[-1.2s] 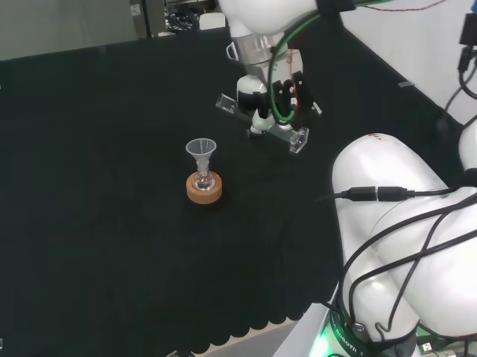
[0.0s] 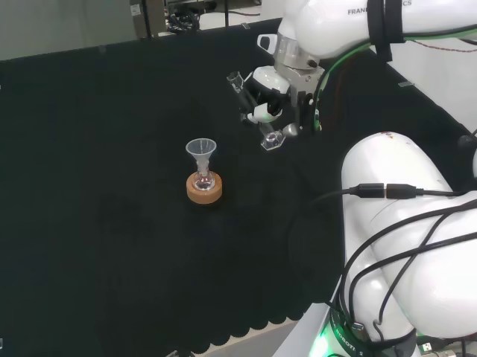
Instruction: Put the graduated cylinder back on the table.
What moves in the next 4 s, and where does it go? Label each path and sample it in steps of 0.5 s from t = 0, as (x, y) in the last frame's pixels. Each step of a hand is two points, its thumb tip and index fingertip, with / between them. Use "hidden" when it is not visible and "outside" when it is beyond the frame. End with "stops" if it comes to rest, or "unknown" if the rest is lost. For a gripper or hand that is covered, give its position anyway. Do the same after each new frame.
clear glass graduated cylinder: (254, 111) (252, 114) (251, 116) (249, 120) (249, 124) stops
five-fingered robot hand: (243, 118)/(242, 97) (241, 119)/(241, 102) (240, 120)/(240, 106) (239, 123)/(239, 110) (238, 126)/(237, 113) (239, 126)/(237, 109) (240, 118)/(239, 94) (242, 98)/(242, 69) (245, 78)/(248, 43)

